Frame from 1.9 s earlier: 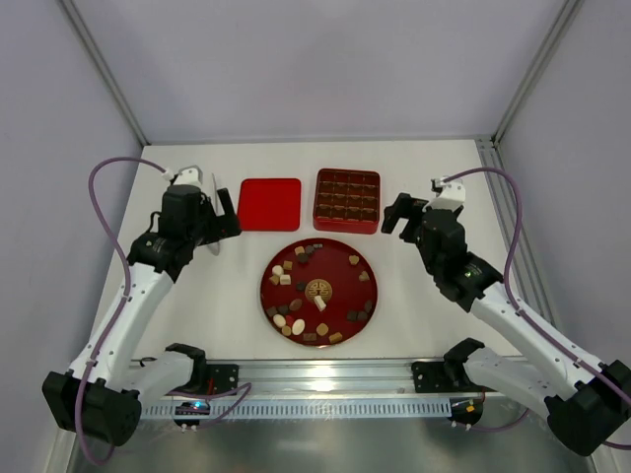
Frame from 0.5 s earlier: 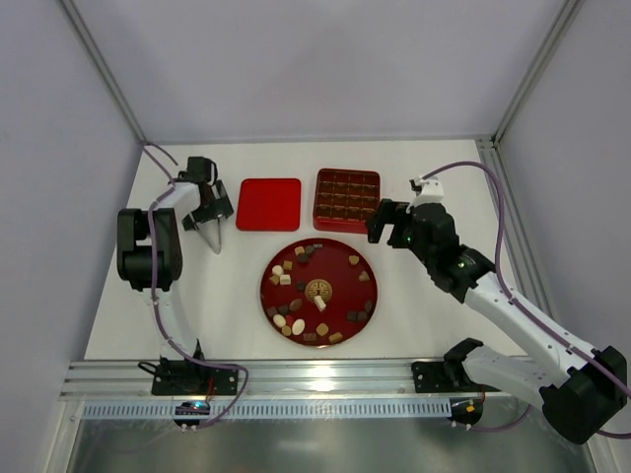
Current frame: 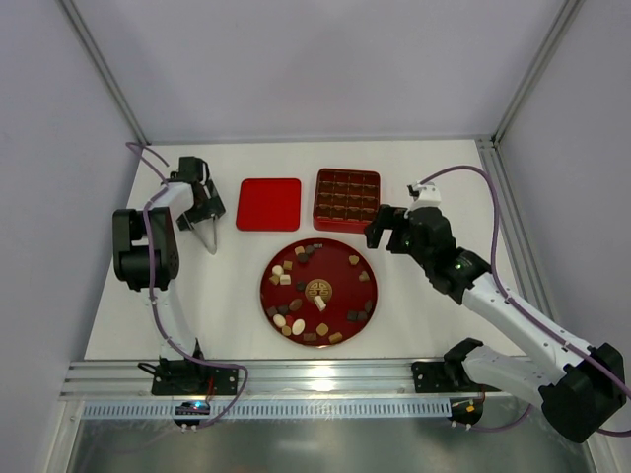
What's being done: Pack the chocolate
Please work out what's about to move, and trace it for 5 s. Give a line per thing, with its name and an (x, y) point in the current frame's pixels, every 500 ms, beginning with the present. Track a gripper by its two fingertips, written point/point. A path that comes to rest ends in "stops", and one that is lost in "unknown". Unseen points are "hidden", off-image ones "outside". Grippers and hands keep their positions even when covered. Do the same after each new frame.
metal tongs: (202, 214) (202, 214) (205, 215) (206, 215) (207, 216) (205, 202) (204, 199) (212, 205) (230, 226) (247, 259) (258, 282)
robot's left gripper: (192, 228)/(217, 217) (193, 228)/(217, 218) (197, 228)/(219, 219) (197, 229)/(221, 219) (200, 229)/(219, 222) (201, 221)/(218, 215) (194, 218)/(212, 212) (203, 216)/(220, 212) (225, 223)/(242, 221) (245, 264)/(261, 267) (249, 286)/(264, 291)
robot's right gripper: (366, 228)/(398, 230) (365, 231)/(397, 233) (364, 233)/(395, 235) (363, 234)/(394, 236) (363, 237)/(394, 240) (361, 239)/(391, 242) (360, 239)/(390, 241) (361, 233)/(392, 234) (365, 228)/(397, 229) stops

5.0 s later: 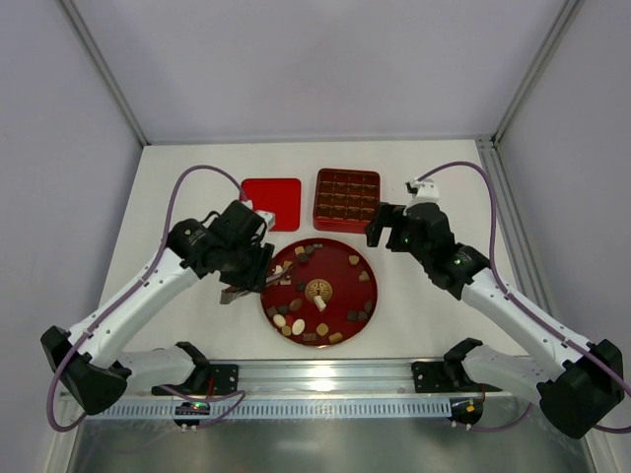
metal tongs: (257, 281) (259, 288) (261, 287) (262, 288) (263, 288) (266, 284) (275, 267) (298, 227) (310, 194) (315, 181) (315, 186)
white square chocolate: (285, 280) (285, 280) (285, 280) (285, 280) (284, 278) (286, 273) (297, 254) (317, 212) hidden hidden hidden
robot's left gripper: (248, 285)/(264, 290) (253, 291)/(268, 295) (254, 290)/(269, 294) (257, 292)/(269, 296) (259, 292)/(270, 296) (262, 293)/(270, 295) (267, 282)/(275, 285) (291, 236)/(300, 238) (306, 189)/(314, 191) stops

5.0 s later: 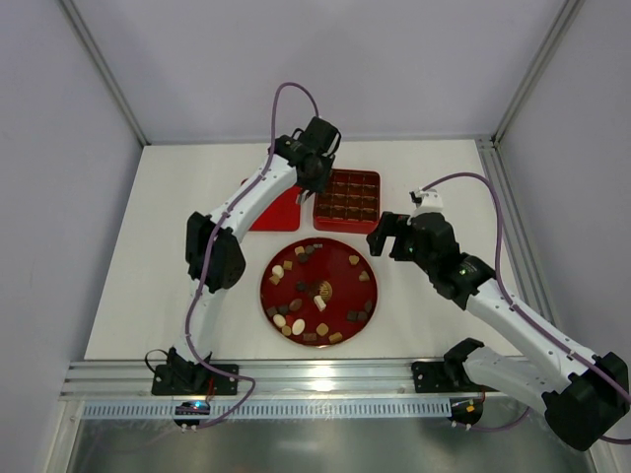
metal tongs: (315, 186) (315, 186) (313, 188) (303, 213) (285, 261) (287, 292) (294, 304) (296, 310) (297, 310) (298, 309) (303, 301)
robot's left gripper: (310, 187)/(318, 190) (308, 186)/(318, 190) (307, 186)/(318, 190) (298, 213)/(309, 218) (274, 268)/(285, 274) (280, 295)/(291, 302) (286, 304)/(298, 313) (289, 308)/(301, 317) (289, 310)/(302, 318) (288, 310)/(300, 318) (290, 311)/(296, 315)

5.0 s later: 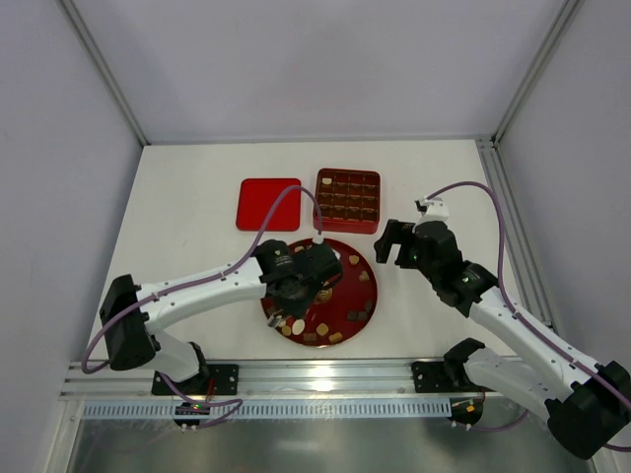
metal tongs: (303, 301) (317, 231) (327, 192) (330, 188) (330, 189) (330, 190) (329, 187) (328, 173) (302, 210) (276, 251) (276, 264)
robot's left gripper: (292, 309)/(297, 313) (310, 241)/(317, 245) (325, 188)/(331, 190) (326, 187)/(332, 189) (325, 190)/(331, 193) (323, 190)/(330, 193) (322, 189)/(332, 194) (322, 178)/(332, 182) (295, 203)/(306, 207) (266, 259)/(278, 264) (268, 267)/(280, 273)

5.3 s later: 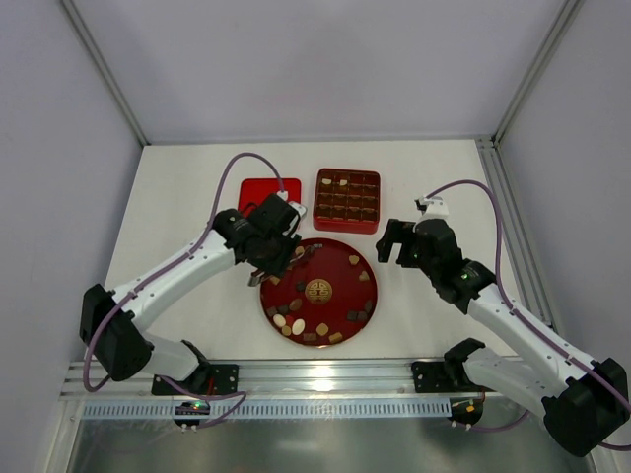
metal tongs: (280, 265) (282, 268) (282, 268) (282, 260) (296, 231) (330, 197) (341, 189) (340, 191) (341, 191) (327, 192) (308, 210)
dark chocolate piece: (303, 258) (302, 258) (301, 256) (301, 248) (317, 215) hidden hidden hidden (357, 180) stops
robot's left gripper: (271, 267)/(283, 273) (274, 271)/(286, 277) (276, 272)/(285, 277) (275, 267)/(283, 271) (288, 237)/(296, 240) (332, 194)/(340, 197) (337, 195)/(344, 198) (334, 192)/(343, 196) (334, 191)/(345, 195) (329, 185)/(340, 190) (291, 220)/(303, 225)
robot's right gripper: (379, 244)/(411, 246) (379, 244)/(411, 247) (379, 246)/(411, 248) (379, 247)/(412, 249) (380, 247)/(412, 249) (386, 246)/(419, 249) (393, 246)/(427, 248) stops

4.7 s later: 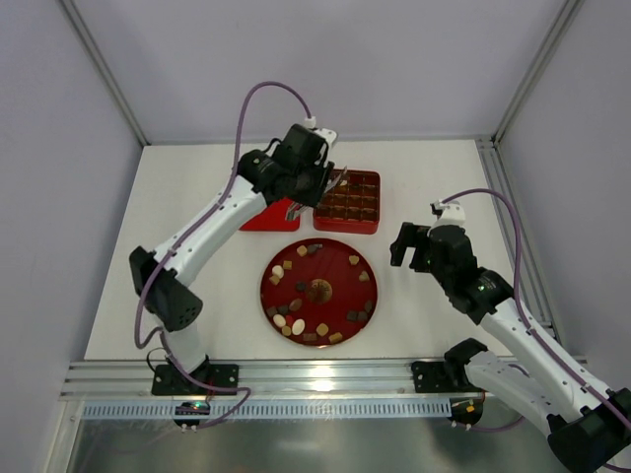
metal tongs: (317, 192) (300, 229) (291, 252) (292, 255) (293, 257) (293, 258) (293, 258) (293, 257) (296, 262) (297, 265) (298, 258)
robot's left gripper: (308, 195)/(320, 200) (281, 247)/(293, 252) (284, 254)/(296, 259) (286, 257)/(297, 262) (287, 258)/(298, 263) (287, 258)/(298, 264) (287, 259)/(298, 264) (287, 259)/(298, 264) (290, 263)/(300, 268) stops

